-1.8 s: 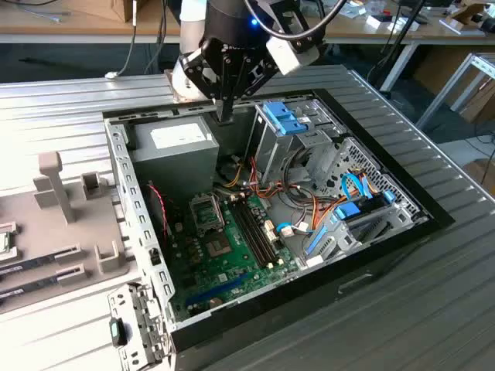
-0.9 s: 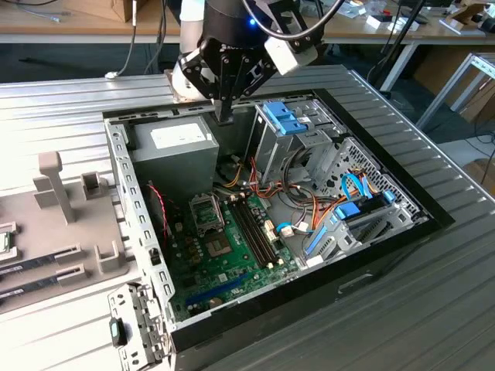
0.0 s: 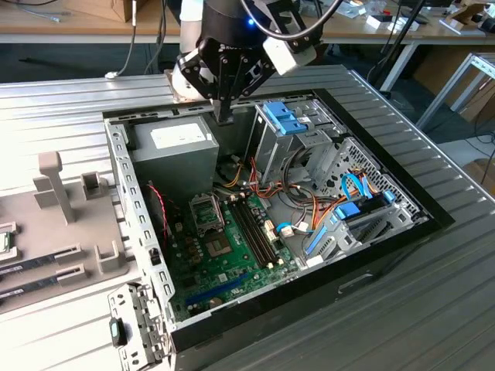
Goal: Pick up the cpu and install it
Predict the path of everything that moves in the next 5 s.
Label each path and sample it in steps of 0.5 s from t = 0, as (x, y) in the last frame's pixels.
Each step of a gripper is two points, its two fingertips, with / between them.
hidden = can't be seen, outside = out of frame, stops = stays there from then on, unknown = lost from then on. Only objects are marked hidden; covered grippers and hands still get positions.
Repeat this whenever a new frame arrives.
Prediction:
gripper: (221, 117)/(221, 117) (220, 117)/(220, 117) (219, 117)/(219, 117) (218, 117)/(218, 117) (217, 117)/(216, 117) (215, 117)/(215, 117) (214, 118)/(214, 118) (213, 118)/(213, 118) stops

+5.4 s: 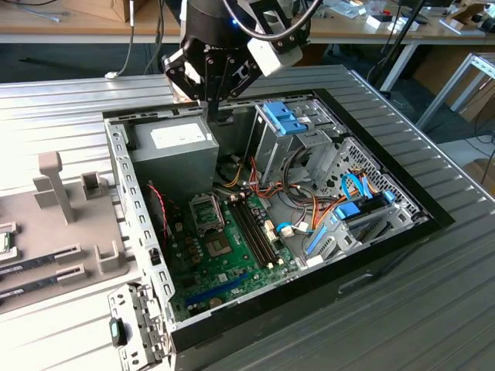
gripper: (209, 118)/(209, 118) (208, 118)/(208, 118) (207, 118)/(207, 118) (206, 119)/(206, 119) (204, 119)/(204, 119) (202, 119)/(202, 119) (200, 119)/(199, 119) (197, 120)/(197, 120) (195, 120)/(195, 120) (193, 120)/(192, 120) (190, 120)/(190, 120)

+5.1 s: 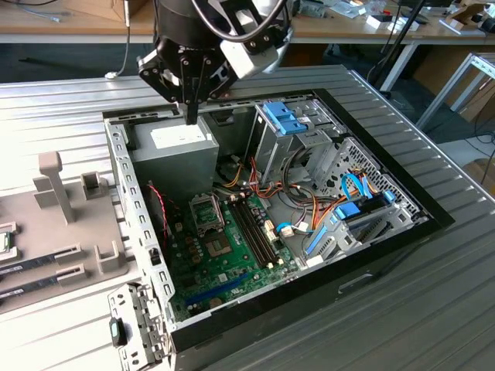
gripper: (190, 120)/(190, 120) (187, 121)/(187, 121) (184, 121)/(184, 121) (182, 122)/(182, 122) (179, 122)/(178, 122) (176, 122)/(175, 122) (173, 123)/(172, 123) (169, 123)/(169, 123) (165, 124)/(165, 124) (161, 124)/(161, 124) (158, 125)/(157, 125)

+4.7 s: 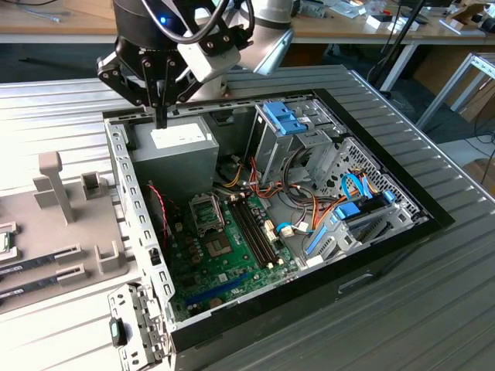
gripper: (160, 124)/(160, 124) (156, 125)/(156, 125) (151, 125)/(151, 125) (148, 126)/(148, 126) (144, 126)/(144, 126) (140, 127)/(140, 127) (137, 127)/(137, 127) (134, 127)/(134, 127) (132, 128)/(131, 128) (128, 128)/(128, 128) (127, 128)/(126, 128)

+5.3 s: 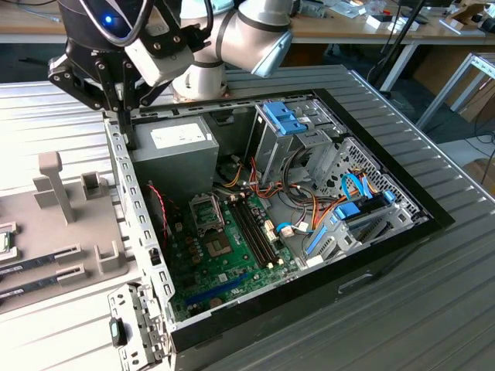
gripper: (125, 129)/(125, 129) (124, 129)/(124, 129) (122, 129)/(122, 129) (119, 129)/(119, 129) (115, 130)/(115, 130) (111, 130)/(111, 130) (106, 131)/(106, 131) (100, 132)/(100, 132) (96, 132)/(96, 132) (92, 133)/(92, 133) (87, 133)/(87, 133)

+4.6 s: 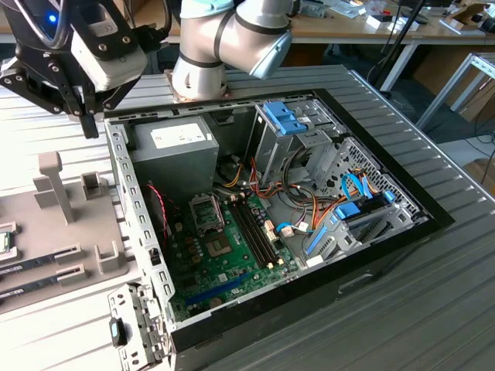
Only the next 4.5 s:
gripper: (91, 133)/(90, 133) (86, 134)/(86, 134) (82, 134)/(82, 134) (77, 135)/(77, 135) (73, 135)/(73, 135) (68, 136)/(68, 136) (63, 137)/(63, 137) (58, 137)/(57, 137) (51, 138)/(50, 138) (42, 139)/(42, 139)

